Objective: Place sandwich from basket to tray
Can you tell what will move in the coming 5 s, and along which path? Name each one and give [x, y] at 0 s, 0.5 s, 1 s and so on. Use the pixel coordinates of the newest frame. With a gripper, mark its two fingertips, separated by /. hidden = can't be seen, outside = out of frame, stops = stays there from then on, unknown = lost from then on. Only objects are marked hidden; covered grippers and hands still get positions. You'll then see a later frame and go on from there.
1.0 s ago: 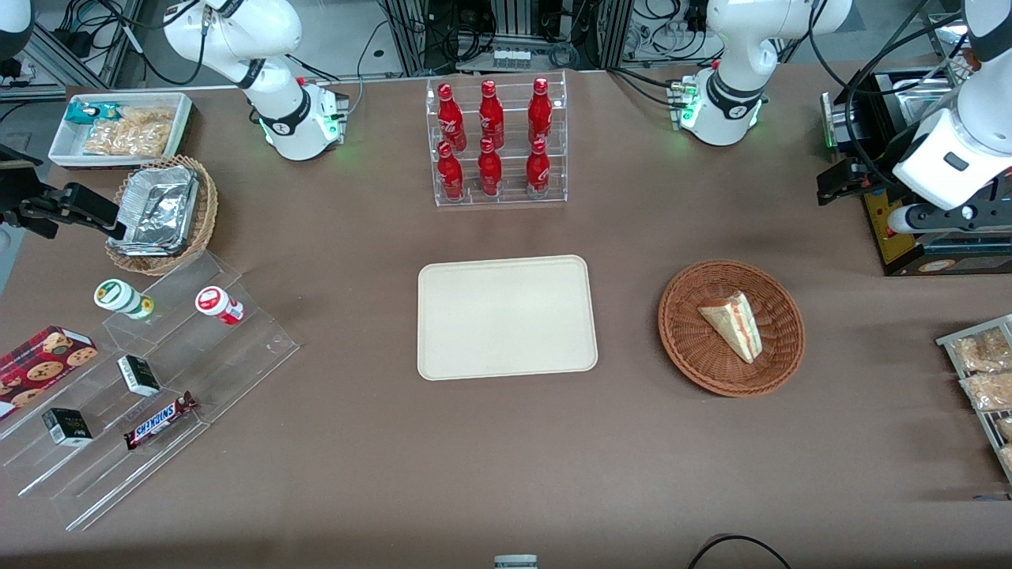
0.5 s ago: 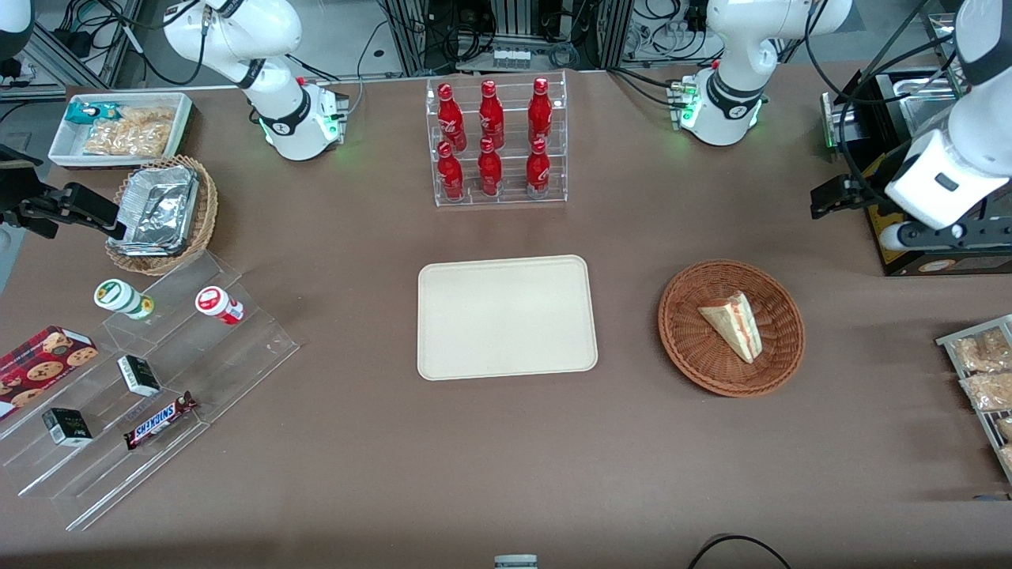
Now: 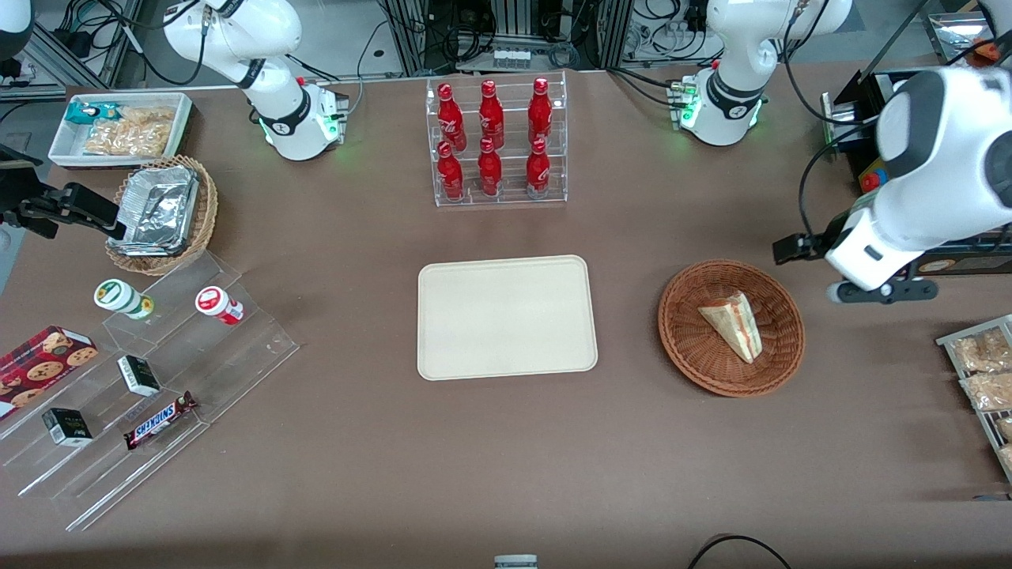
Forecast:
wrapped triangular sandwich: [734, 326] [734, 326] [734, 326] [734, 326] [734, 326] [728, 326] [666, 327] [604, 328] [544, 321] [516, 315] [511, 315]
gripper: [780, 258]/[834, 256] [754, 284]/[803, 281] [739, 300]/[778, 282] [726, 316]/[758, 290] [721, 321]/[745, 298] [732, 316]/[742, 308] [680, 314]/[688, 312] [598, 311]/[606, 310] [540, 303]/[546, 302] [509, 297]/[516, 295] [491, 302]/[524, 296]

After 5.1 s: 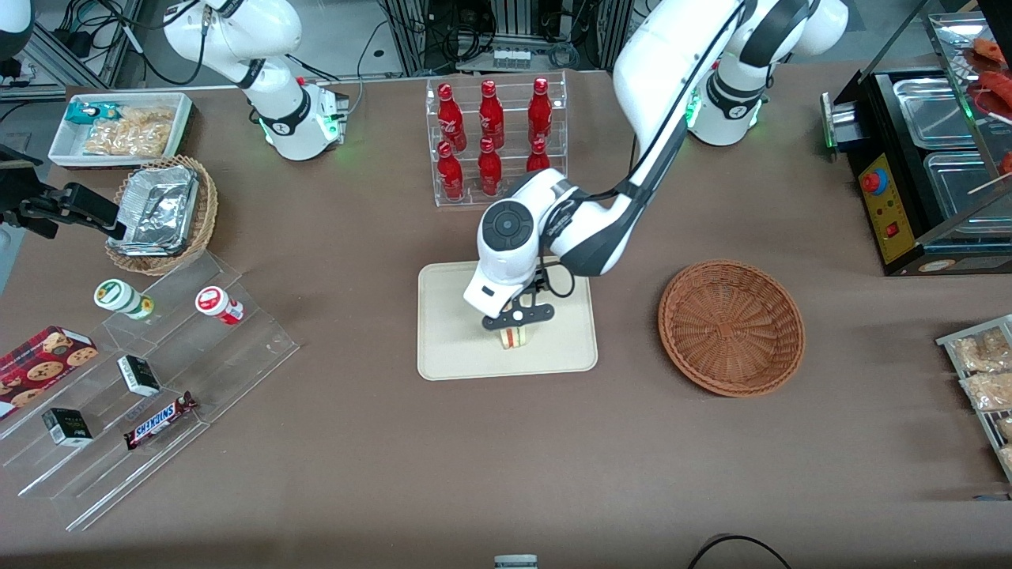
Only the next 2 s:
gripper: [490, 302]/[530, 294] [554, 313]/[597, 298] [640, 318]/[687, 306] [707, 290]/[759, 283] [768, 247]/[824, 246]

